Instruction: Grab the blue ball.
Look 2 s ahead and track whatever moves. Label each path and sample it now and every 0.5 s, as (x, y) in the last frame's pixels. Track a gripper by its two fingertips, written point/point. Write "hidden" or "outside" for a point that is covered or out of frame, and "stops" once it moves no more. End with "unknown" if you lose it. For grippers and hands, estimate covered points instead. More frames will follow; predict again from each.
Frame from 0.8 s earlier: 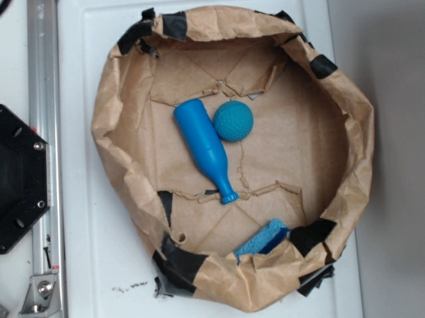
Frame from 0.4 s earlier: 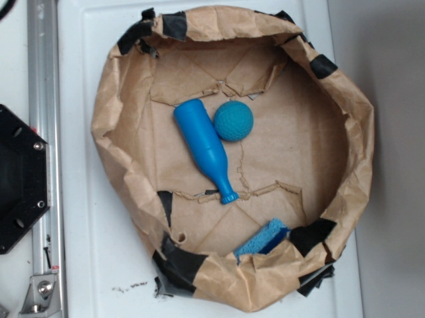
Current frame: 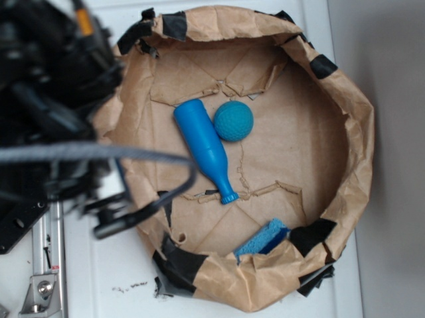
black robot gripper: (66, 182)/(123, 162) (183, 139)/(229, 120) (208, 132)/(252, 115) (217, 126)/(256, 115) (218, 126)/(255, 121)

